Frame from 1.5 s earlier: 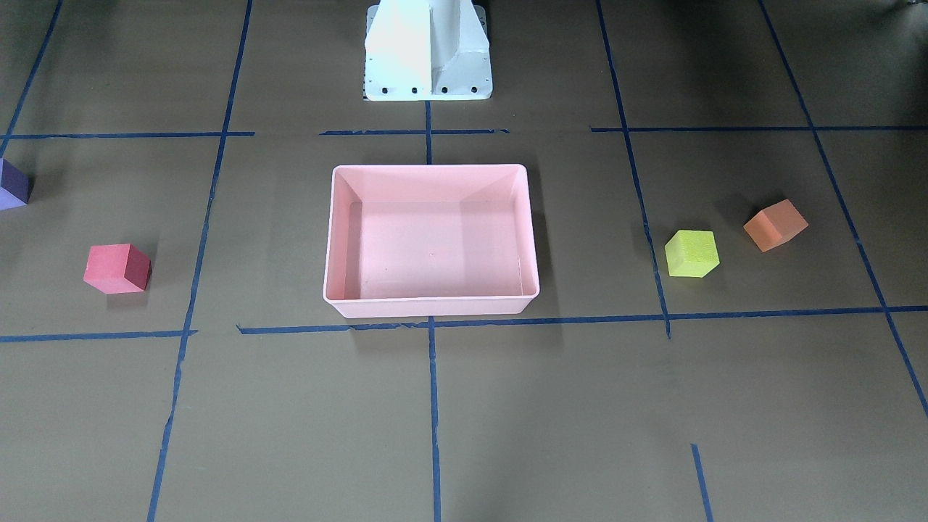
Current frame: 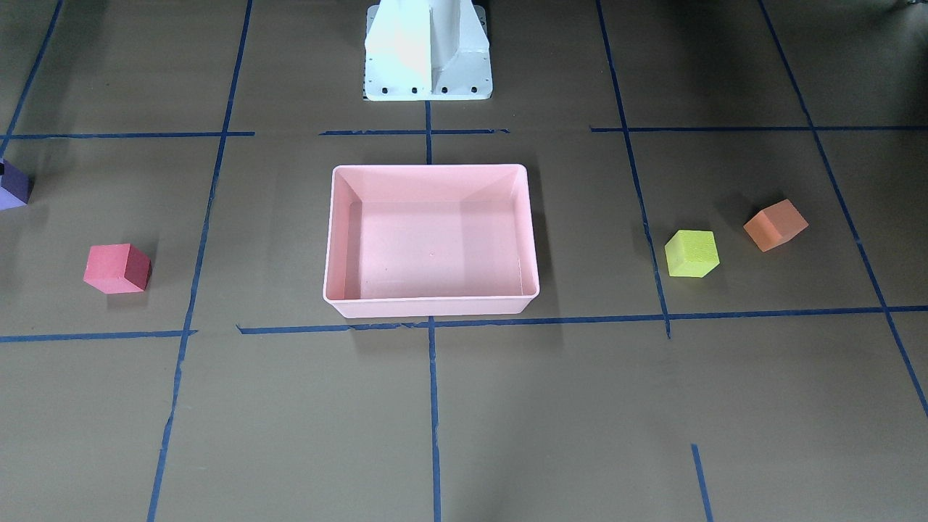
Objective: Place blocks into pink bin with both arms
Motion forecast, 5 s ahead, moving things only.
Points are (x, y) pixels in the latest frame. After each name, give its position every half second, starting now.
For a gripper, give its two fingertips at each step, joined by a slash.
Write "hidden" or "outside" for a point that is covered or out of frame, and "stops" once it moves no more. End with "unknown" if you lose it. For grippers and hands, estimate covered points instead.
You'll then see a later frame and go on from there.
purple block: (6, 184) (6, 184) (9, 191) (13, 201) (76, 202) (143, 202) (271, 198) (381, 197) (379, 209) (377, 222) (376, 233)
robot's left gripper: outside outside outside outside outside outside outside outside outside/(916, 170) (866, 210)/(814, 196) (783, 233)/(732, 226)
robot's right gripper: (24, 175)/outside (32, 175)/outside (36, 180)/outside (45, 191)/(12, 203) (80, 198)/(48, 209) (166, 193)/(132, 199) (323, 177)/(286, 178) (421, 185)/(374, 182) (410, 194)/(351, 190) (289, 208)/(226, 212) (101, 217)/(32, 235)

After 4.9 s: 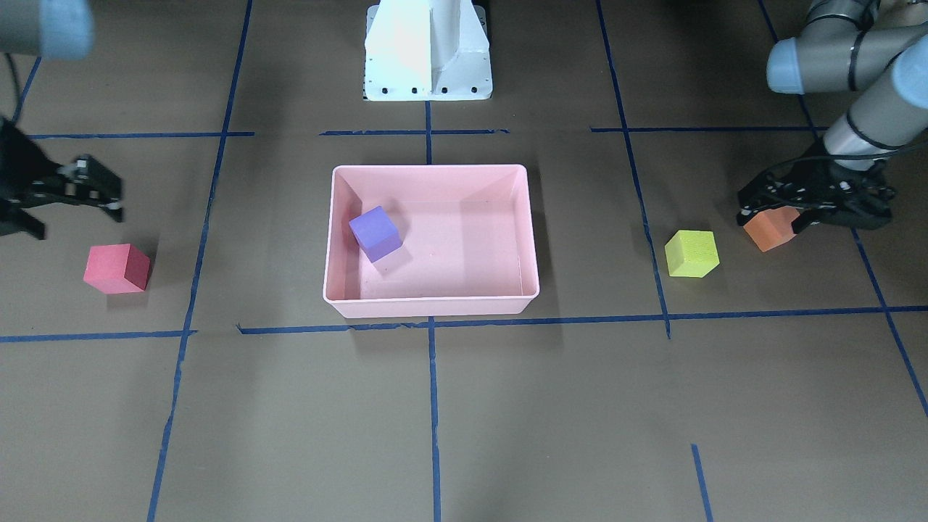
yellow block: (692, 252) (692, 252) (692, 252) (688, 251) (672, 245) (614, 247) (553, 251) (492, 255) (483, 255) stops
robot's left gripper: (792, 230)/(740, 223) (723, 250)/(675, 245) (709, 257)/(662, 254) (699, 259)/(667, 257) (681, 250)/(652, 247) (614, 220)/(581, 217) (513, 199)/(473, 196) (506, 195)/(450, 192) stops
robot's right gripper: (122, 217)/(53, 234) (2, 204)/outside outside outside outside outside (17, 208)/outside (88, 242)/(31, 258) (125, 255)/(69, 266) (144, 260)/(90, 269) (158, 267)/(110, 276)

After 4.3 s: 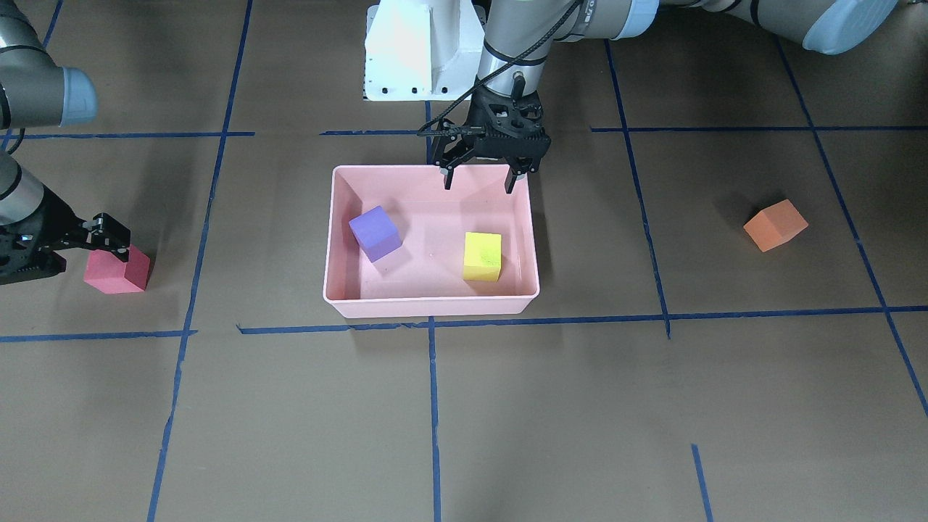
pinkish-red block: (117, 268) (117, 268) (126, 274) (155, 273) (244, 262) (337, 252) (426, 243) (435, 261) stops
robot's left gripper: (503, 193)/(447, 189) (503, 192)/(447, 188) (507, 192)/(451, 188) (529, 193)/(475, 185) (588, 199)/(536, 184) (668, 199)/(615, 180) (739, 194)/(684, 176) (784, 178)/(730, 167) (799, 179)/(751, 185) (807, 201)/(764, 213) (806, 208)/(764, 221)
robot's right gripper: (135, 259)/(80, 268) (154, 262)/(100, 271) (162, 271)/(123, 279) (189, 269)/(152, 277) (256, 268)/(217, 273) (368, 245)/(328, 245) (466, 238)/(425, 231) (472, 237)/(415, 228) (392, 238)/(334, 235) (351, 241)/(292, 240) (343, 241)/(285, 240)

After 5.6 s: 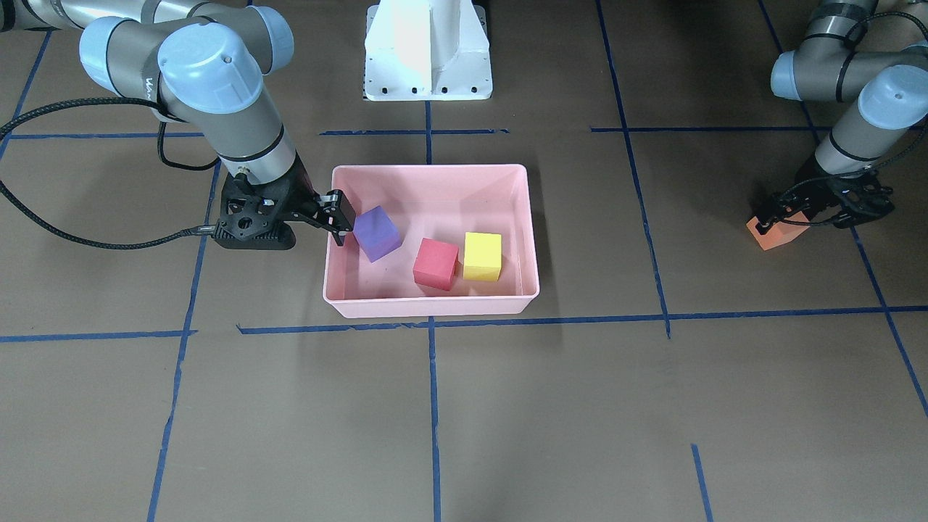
orange block: (777, 225) (772, 223) (760, 222) (702, 230) (602, 228) (521, 223) (442, 218) (434, 221) stops
robot's left gripper: (801, 221)/(760, 232) (790, 227)/(761, 234) (766, 228)/(738, 230) (717, 243)/(687, 241) (612, 236)/(577, 234) (512, 204)/(475, 201) (487, 188)/(435, 183) (577, 206)/(522, 195) (799, 234)/(737, 217) outside/(917, 186) outside
robot's right gripper: (343, 240)/(284, 239) (342, 237)/(284, 236) (330, 236)/(271, 237) (258, 232)/(198, 240) (118, 218)/(55, 235) outside outside outside outside stops

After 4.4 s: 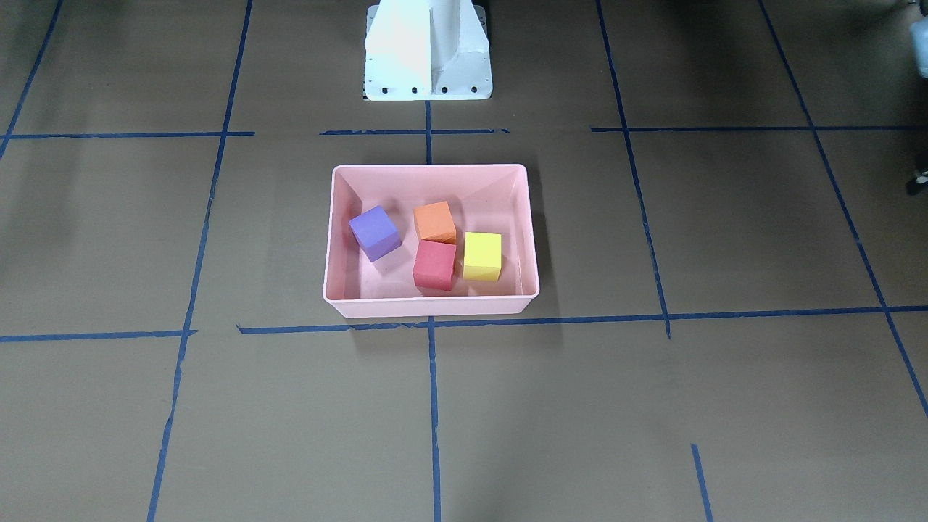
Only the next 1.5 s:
robot's left gripper: outside/(907, 193) outside outside outside

